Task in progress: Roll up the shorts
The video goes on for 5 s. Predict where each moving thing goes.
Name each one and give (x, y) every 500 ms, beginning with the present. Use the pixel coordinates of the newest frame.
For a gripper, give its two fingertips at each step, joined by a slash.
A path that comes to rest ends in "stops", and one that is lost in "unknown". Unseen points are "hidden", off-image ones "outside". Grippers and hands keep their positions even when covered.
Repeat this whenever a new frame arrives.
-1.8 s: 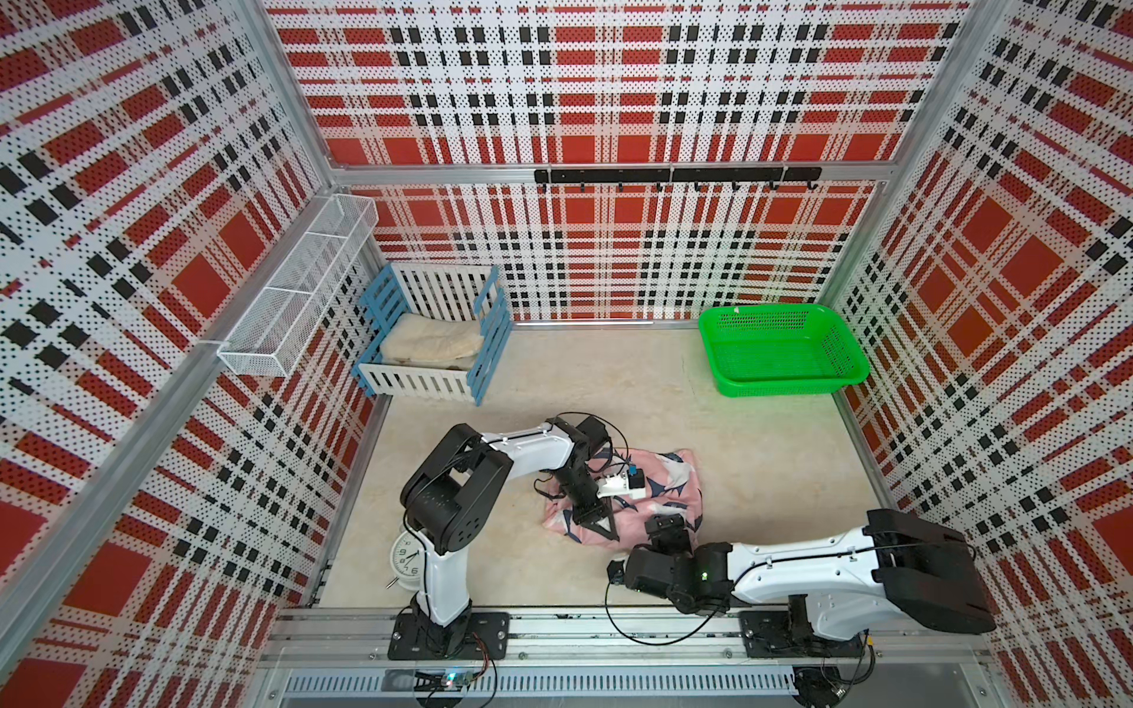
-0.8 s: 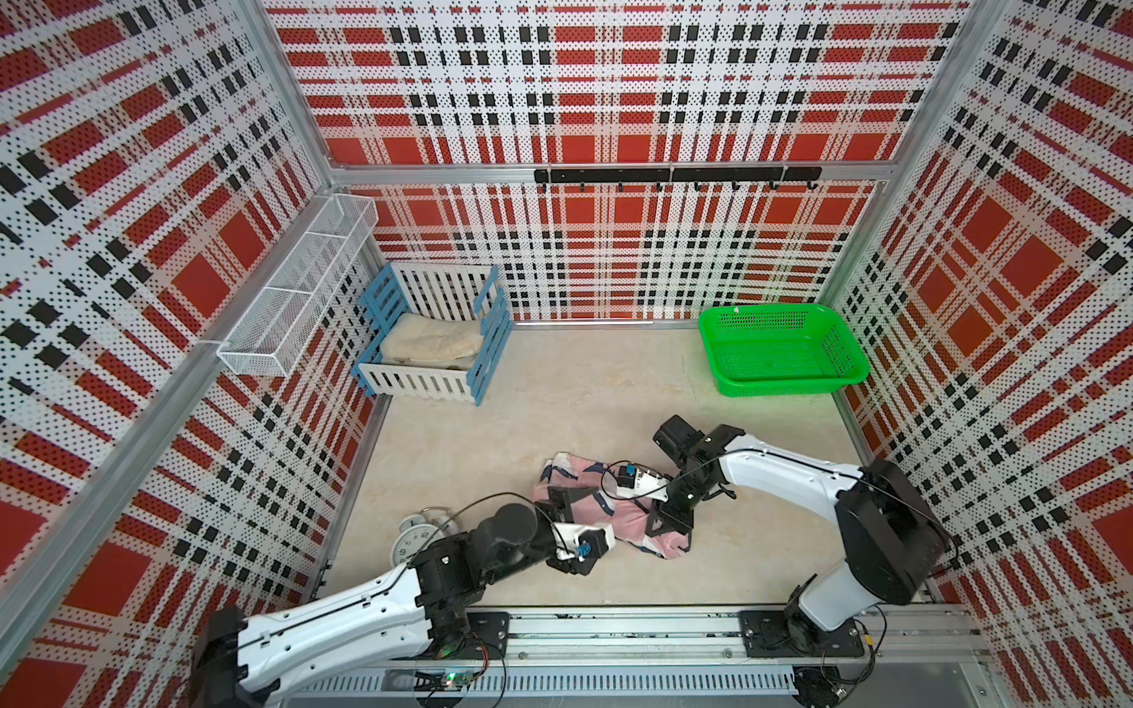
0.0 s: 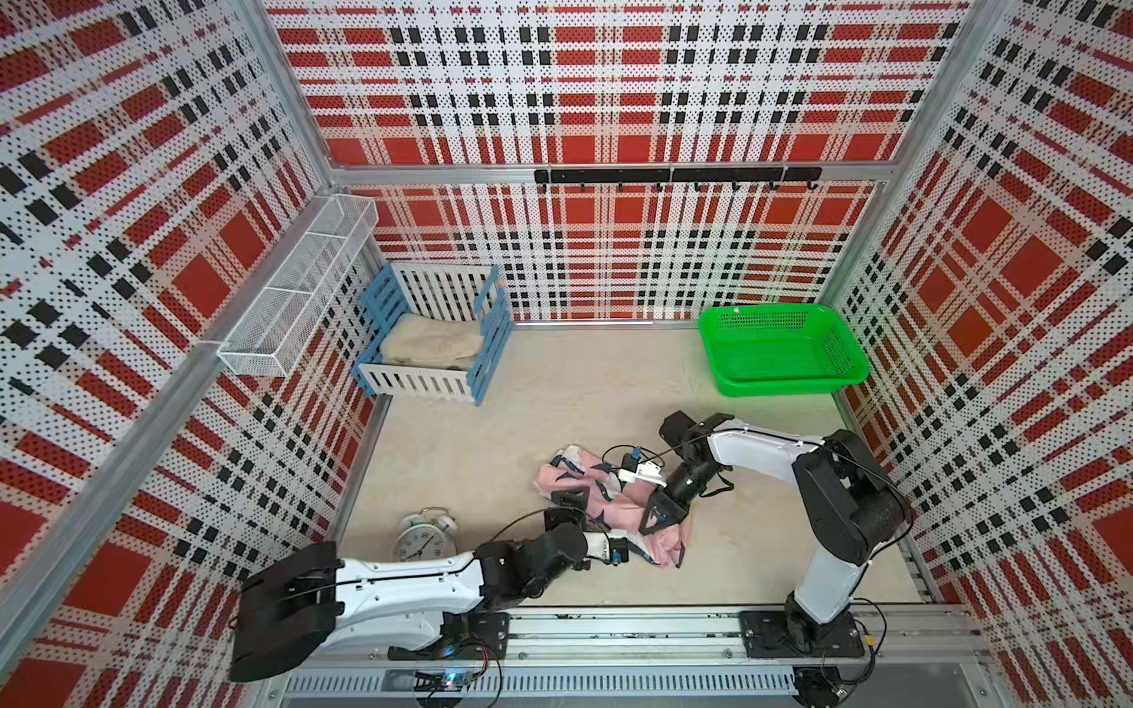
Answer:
pink patterned shorts: (614, 506) (618, 506) (630, 519) (669, 568) (631, 543) (612, 512) (611, 511) (628, 519) (629, 527) (637, 528) (648, 523)
robot's left gripper: (586, 488)/(589, 532) (587, 483)/(585, 525) (602, 512)/(600, 521) (614, 548)/(613, 557) (601, 540)/(601, 548) (598, 528)/(598, 535) (589, 497)/(592, 528) (598, 492)/(603, 538) (610, 506)/(610, 549) (619, 494)/(615, 538) (617, 514)/(617, 518)
robot's right gripper: (642, 532)/(642, 531) (642, 532)/(642, 530) (651, 531)/(656, 517) (682, 450)/(697, 425) (652, 552)/(649, 511) (648, 558)/(646, 513) (654, 521)/(654, 519) (661, 525)/(661, 524) (653, 535)/(653, 533) (651, 539)/(651, 538) (656, 517)/(662, 496)

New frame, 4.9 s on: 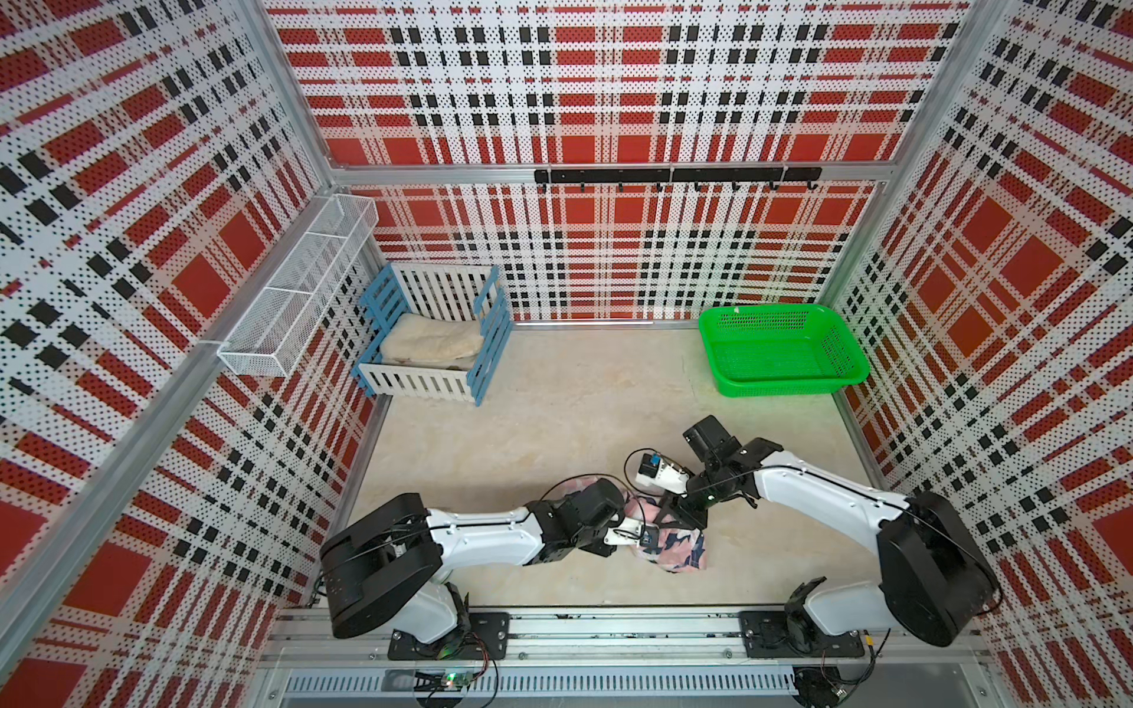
pink patterned shorts: (648, 529) (625, 461) (572, 361) (673, 354) (692, 425) (685, 436) (658, 440) (700, 388) (743, 343) (762, 333) (761, 340)
robot's left gripper: (620, 516)/(620, 519) (580, 441)/(581, 447) (519, 359)/(522, 364) (627, 339)/(630, 344) (644, 399)/(644, 404) (643, 396)/(644, 401) (629, 391)/(634, 427) (593, 359)/(611, 400) (598, 367)/(616, 407) (607, 385)/(624, 426) (611, 398)/(627, 438)
robot's right gripper: (656, 524)/(658, 512) (688, 440)/(719, 409) (708, 440)/(743, 413) (742, 399)/(783, 389) (694, 413)/(718, 372) (667, 432)/(678, 393) (672, 410)/(672, 409) (724, 351)/(725, 350) (780, 292)/(781, 291) (798, 293)/(799, 292) (784, 308)/(785, 307)

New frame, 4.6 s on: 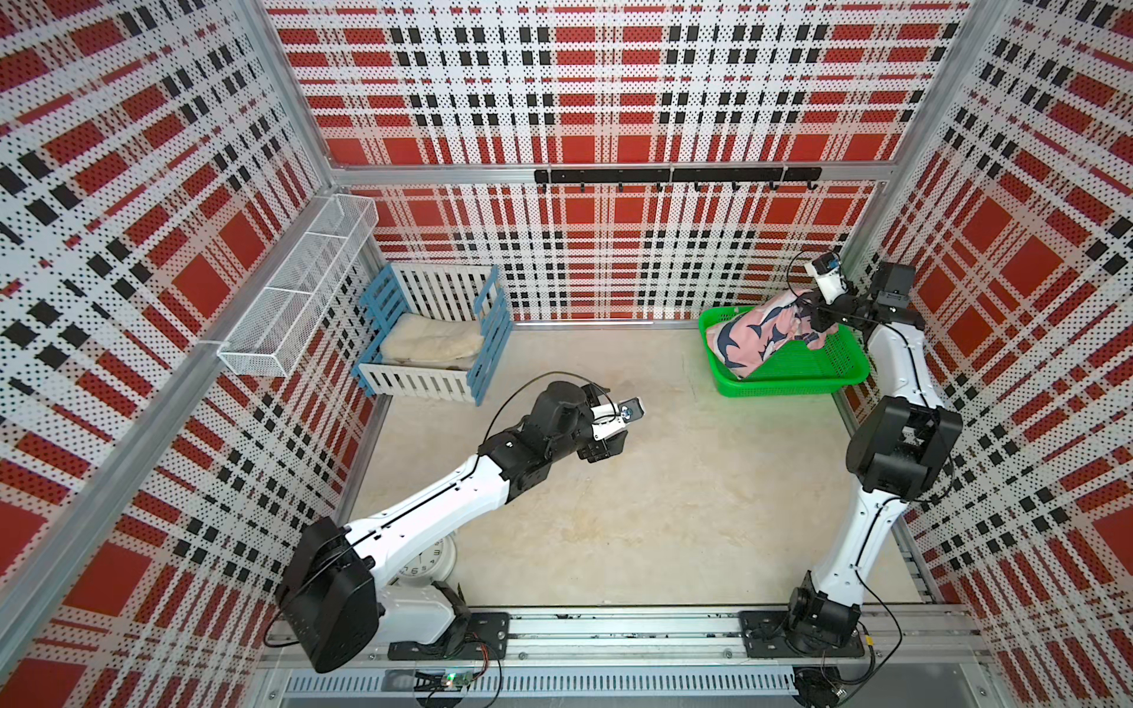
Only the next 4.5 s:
pink patterned shorts: (765, 333) (759, 342) (765, 348) (770, 354) (768, 359) (786, 370) stops
robot's left gripper: (608, 391)/(625, 432) (611, 400)/(627, 440) (611, 403)/(626, 444) (610, 406)/(623, 446) (602, 416)/(616, 456) (599, 415)/(614, 454) (516, 389)/(553, 408) (411, 417)/(459, 403) (434, 427)/(480, 417) (432, 420)/(478, 410)
robot's right gripper: (796, 295)/(797, 294) (782, 310)/(788, 306) (779, 331)/(805, 322) (797, 276)/(798, 276) (765, 362)/(766, 362) (796, 355)/(797, 355) (778, 359)/(789, 361) (760, 426)/(796, 432) (740, 415)/(778, 415) (740, 411)/(779, 410)

